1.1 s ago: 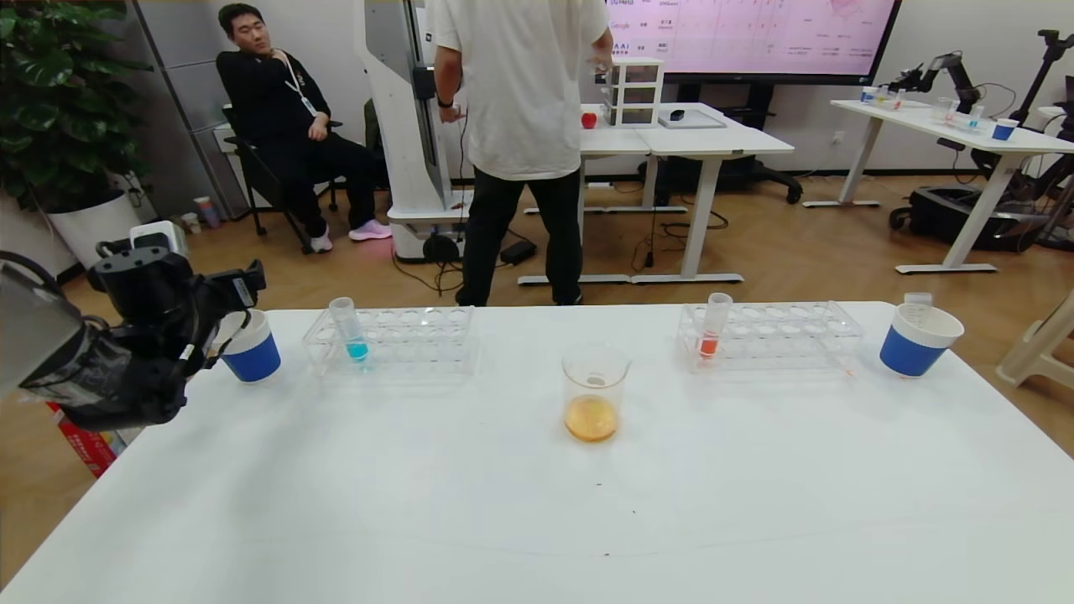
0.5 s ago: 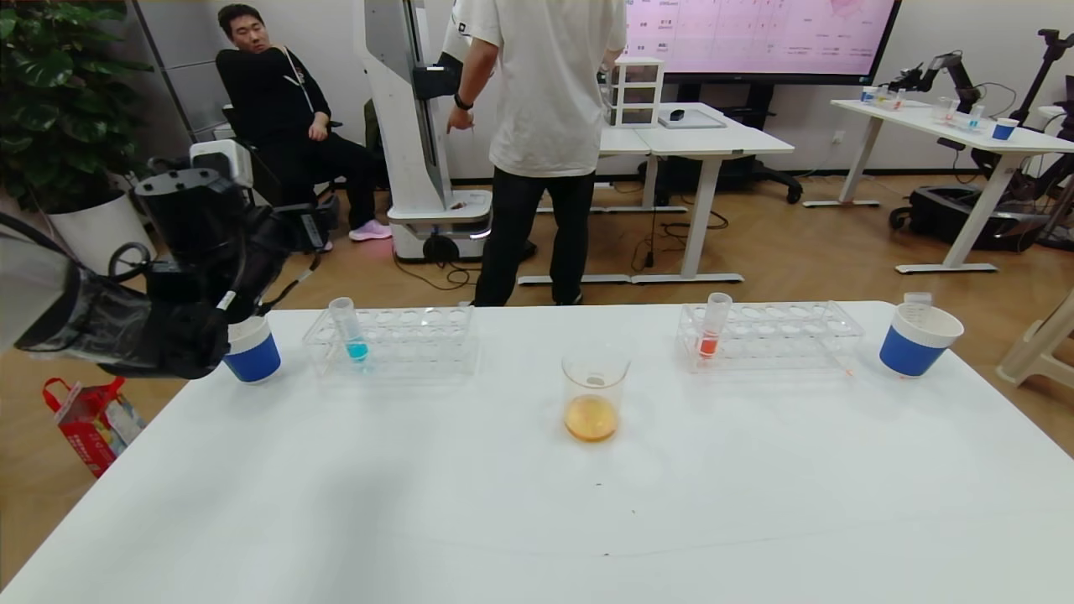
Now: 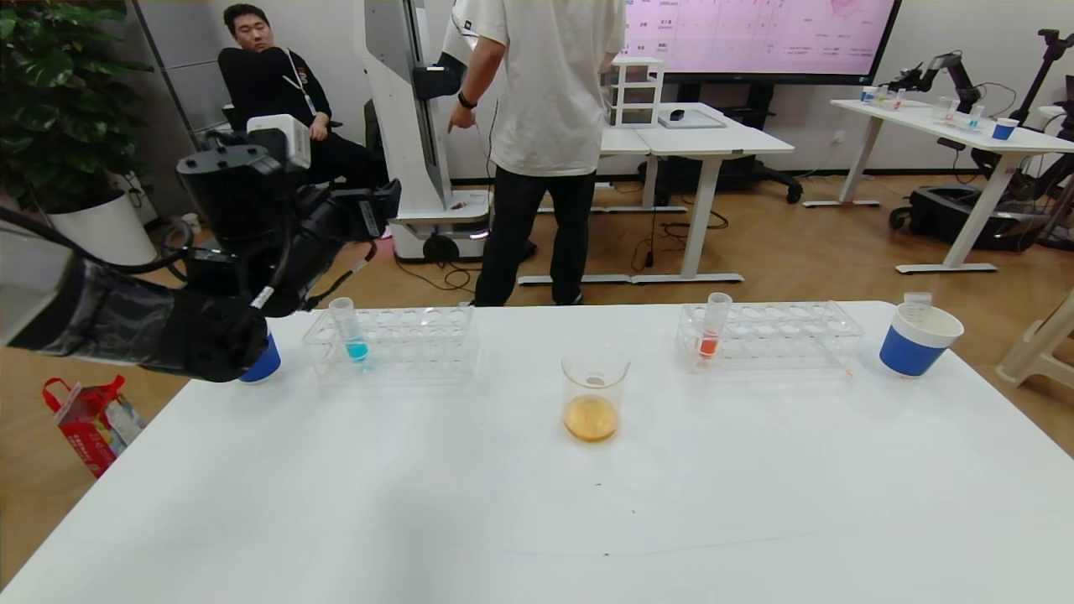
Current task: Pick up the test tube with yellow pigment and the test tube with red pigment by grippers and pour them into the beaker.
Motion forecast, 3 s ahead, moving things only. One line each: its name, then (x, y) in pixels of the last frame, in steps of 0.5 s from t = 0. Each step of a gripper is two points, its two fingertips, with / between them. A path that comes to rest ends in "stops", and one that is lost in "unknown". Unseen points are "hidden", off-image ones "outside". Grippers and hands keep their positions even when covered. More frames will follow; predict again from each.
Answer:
robot's left gripper: (318, 192)/(396, 184) (191, 140)/(295, 137) outside/(147, 108) outside outside outside outside

